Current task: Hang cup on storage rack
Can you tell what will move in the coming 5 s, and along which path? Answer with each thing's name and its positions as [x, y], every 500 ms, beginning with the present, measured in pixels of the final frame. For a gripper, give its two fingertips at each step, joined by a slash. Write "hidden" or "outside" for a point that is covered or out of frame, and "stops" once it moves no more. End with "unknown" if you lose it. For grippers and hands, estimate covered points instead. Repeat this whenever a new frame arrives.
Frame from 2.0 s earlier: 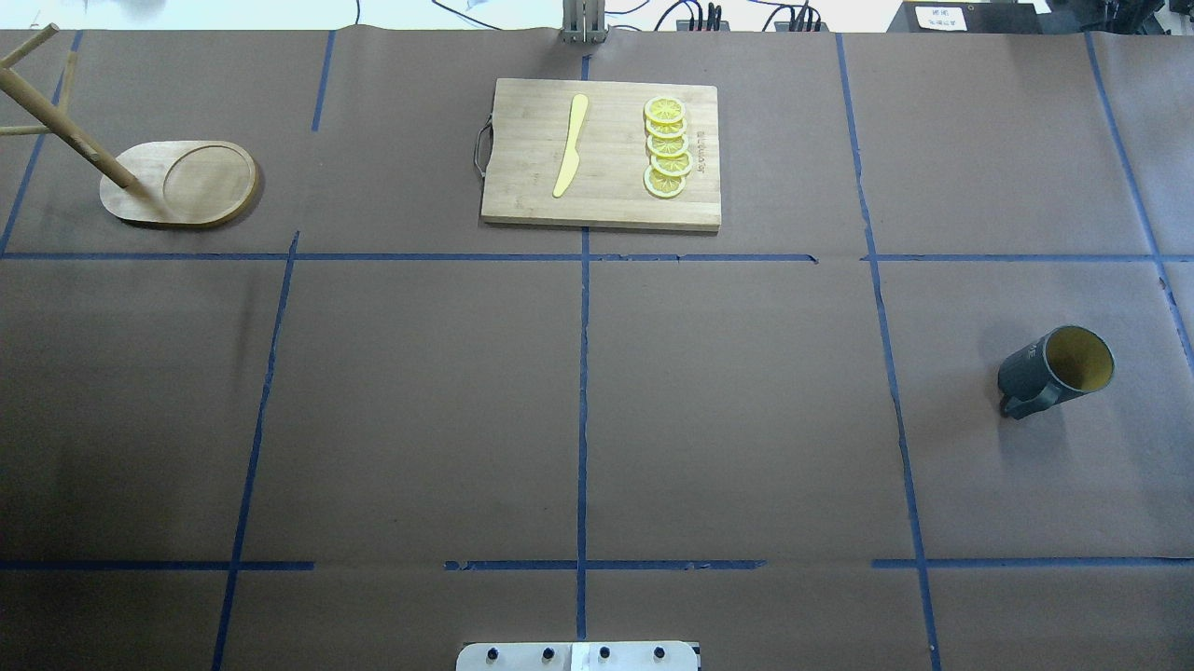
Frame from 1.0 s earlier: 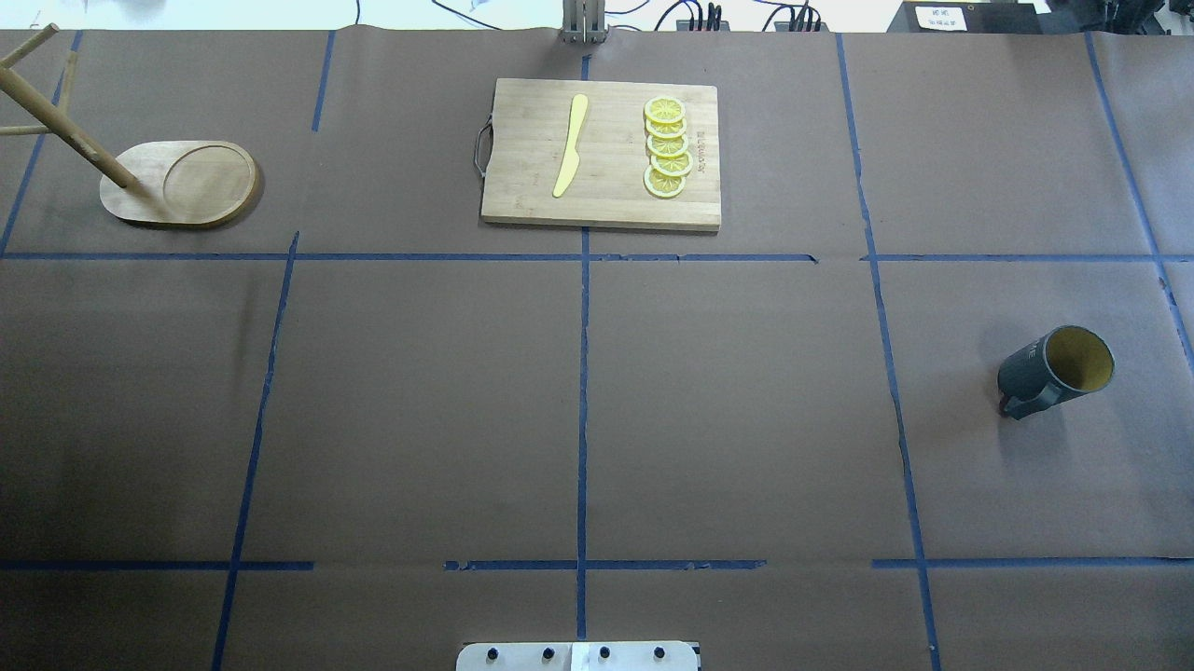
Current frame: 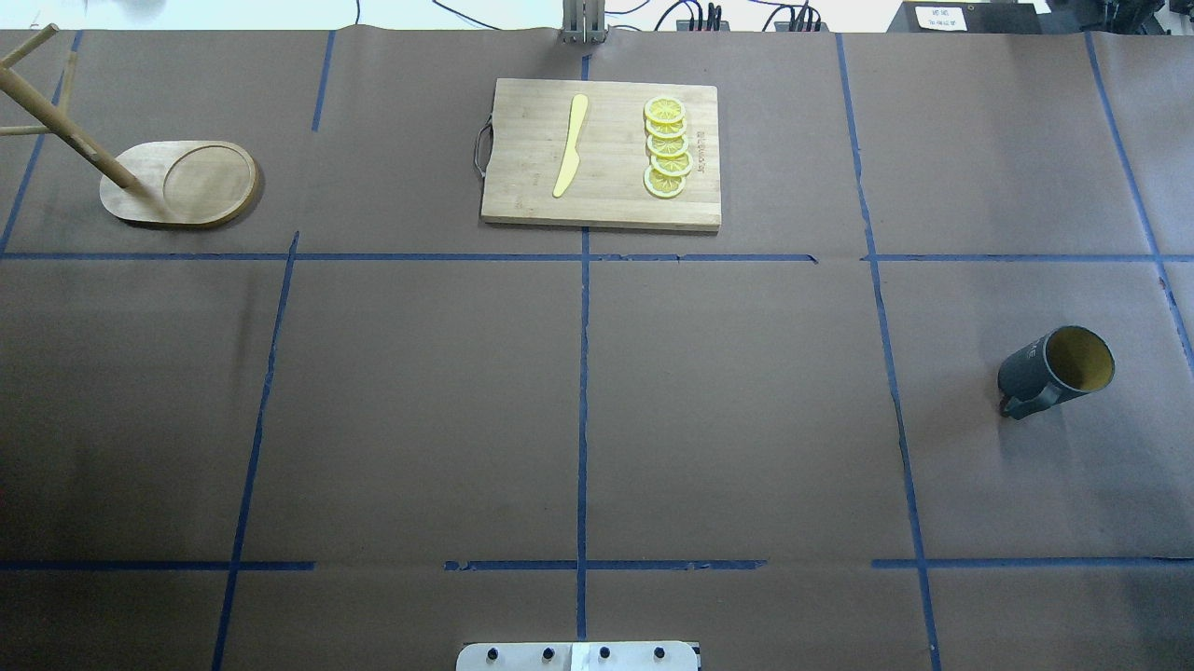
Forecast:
dark teal mug: [1054, 371] [1054, 371] [1054, 371] [1054, 371] [1054, 371] [1054, 370] [1055, 353] [1024, 317] [846, 319] [669, 320] [581, 331]
robot's right gripper: outside [1143, 294]/outside [1096, 328]/[1167, 335] [1079, 344]/[1148, 349] [1057, 357]/[1125, 360] [1063, 364]/[1098, 365] [1097, 357]/[1101, 357] [1082, 307]/[1086, 307] [951, 265]/[955, 266] [713, 320]/[717, 320] [614, 333]/[618, 334]

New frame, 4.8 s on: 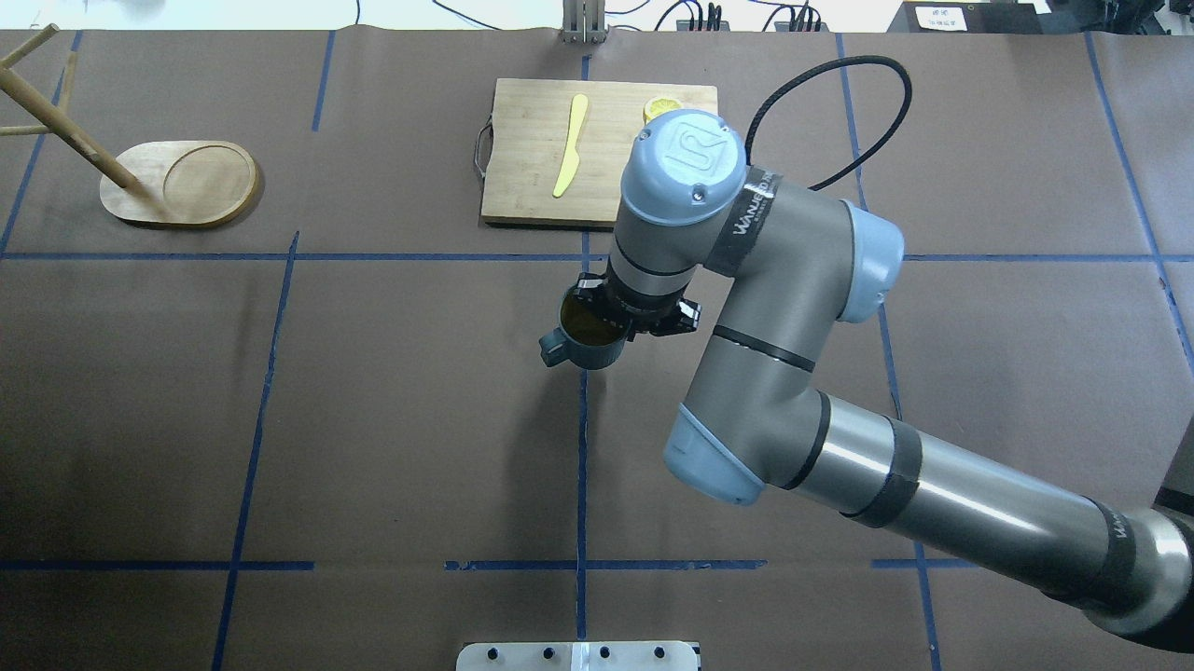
dark teal mug: [590, 328] [566, 337] [556, 347] stops
robot's left gripper: outside outside outside outside outside outside outside/[25, 252] [192, 254]/[239, 291] [373, 290]/[409, 338] [453, 325]/[484, 378] [499, 367]/[531, 423]
robot's right gripper: [631, 331]/[635, 332] [601, 338]/[604, 339] [592, 347]/[597, 349] [562, 338]/[606, 352] [546, 322]/[616, 345] [575, 269]/[649, 297] [747, 208]/[824, 232] [926, 189]/[1002, 198] [1111, 202]/[1181, 195] outside outside

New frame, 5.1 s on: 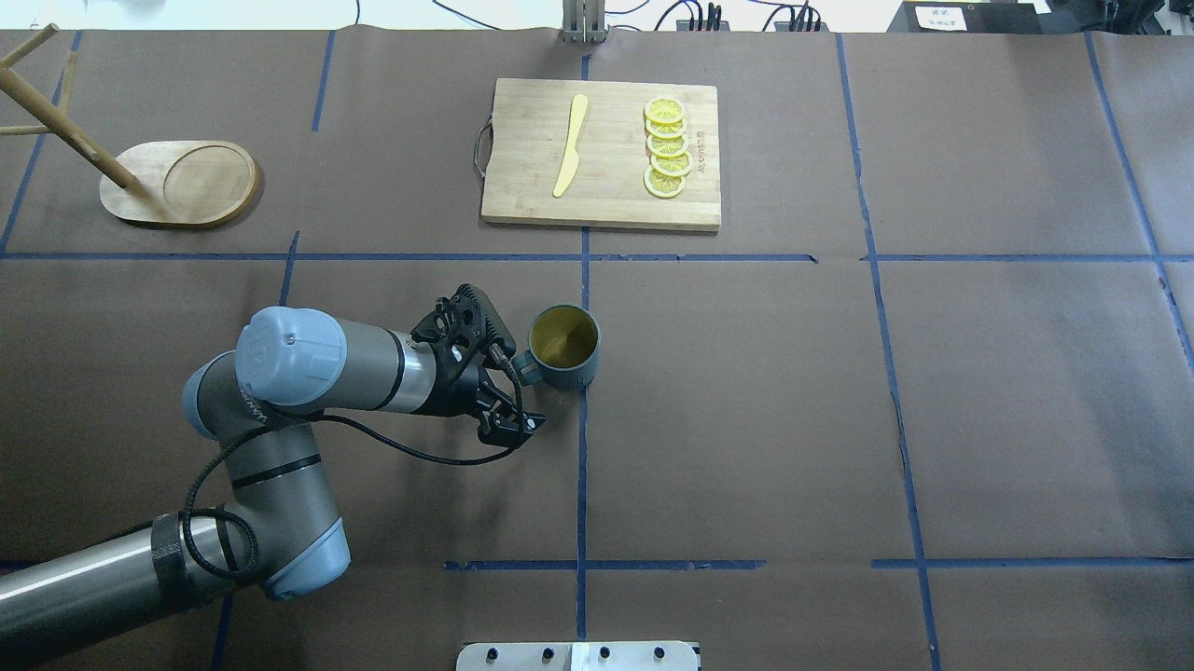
dark teal mug: [560, 349] [560, 349] [560, 349] [560, 349] [560, 349] [560, 349] [557, 318] [530, 248] [488, 171] [424, 102] [360, 60]
robot's left gripper: [505, 368]/[537, 423] [509, 362]/[541, 416] [517, 368]/[539, 403] [518, 368]/[539, 401] [518, 362]/[540, 395] [521, 363]/[541, 393] [526, 353]/[534, 364] [509, 290]/[519, 298] [471, 220]/[484, 221] [421, 141]/[431, 131] [371, 103]/[377, 87]

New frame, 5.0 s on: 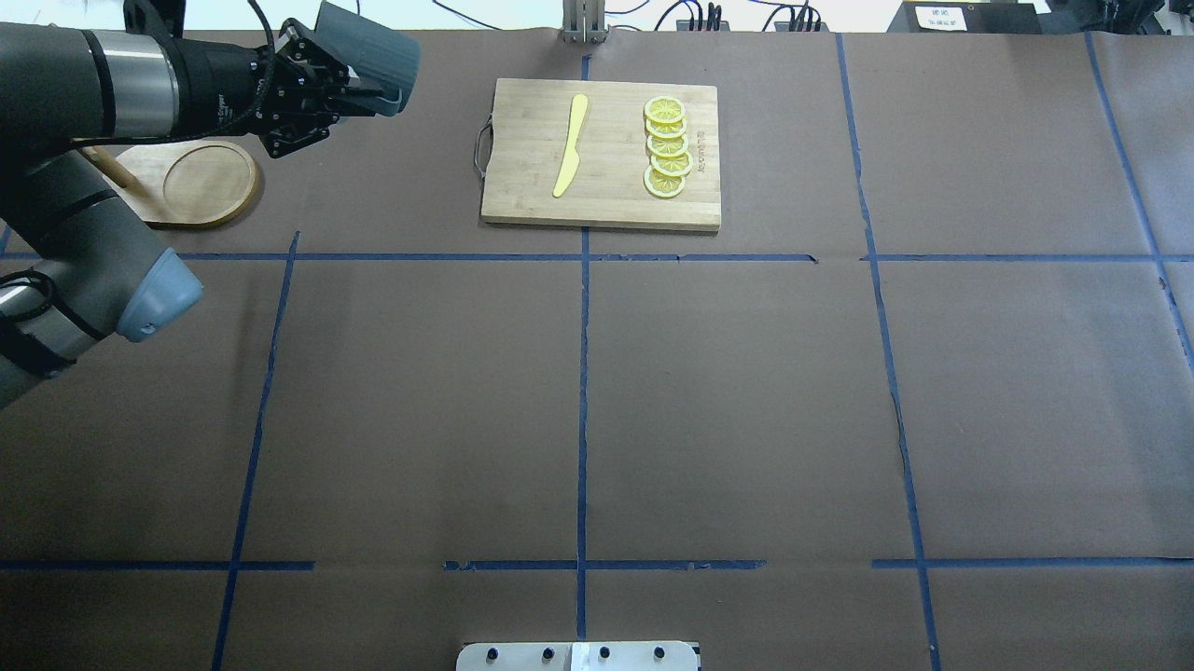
dark teal mug: [366, 62] [271, 32] [215, 26] [166, 23] [122, 17] [90, 17] [64, 33] [46, 52] [54, 50] stops
robot's left gripper: [374, 106]/[380, 90] [289, 61]/[285, 42] [188, 40]/[174, 22] [169, 50]/[154, 33] [152, 35]/[137, 18] [111, 26]/[93, 9] [81, 56]/[63, 40] [61, 79]/[42, 64] [69, 95]/[32, 64] [82, 117]/[2, 50] [34, 133]/outside

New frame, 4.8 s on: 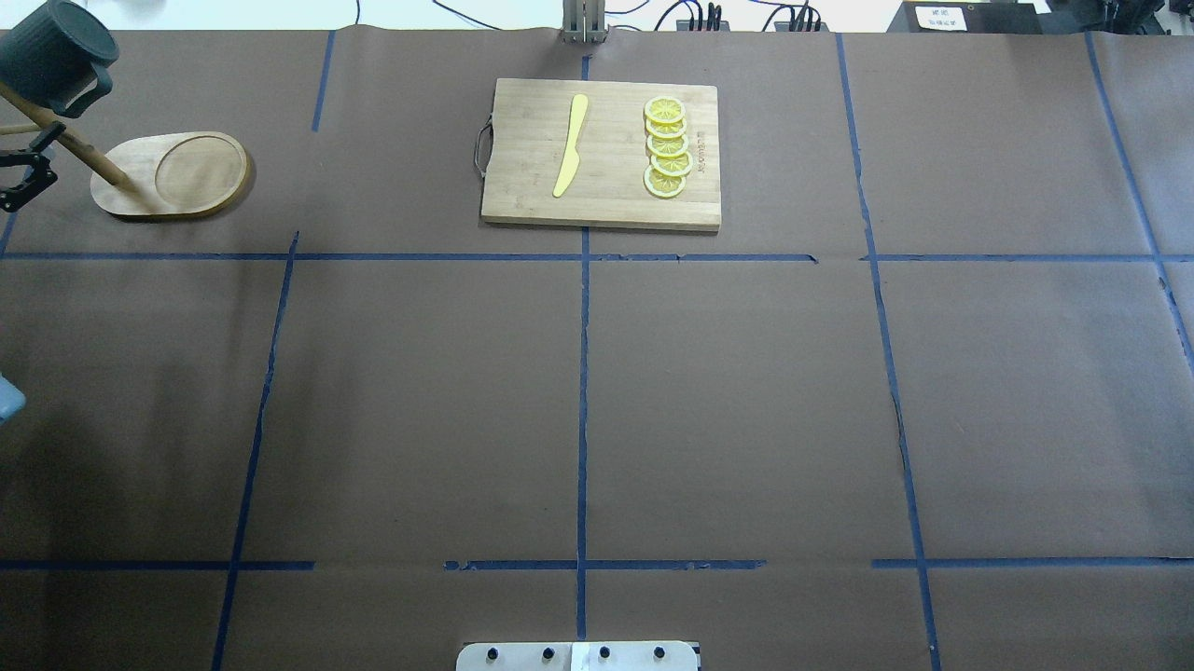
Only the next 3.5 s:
robot's left gripper: [61, 121]/outside outside outside outside outside outside outside outside

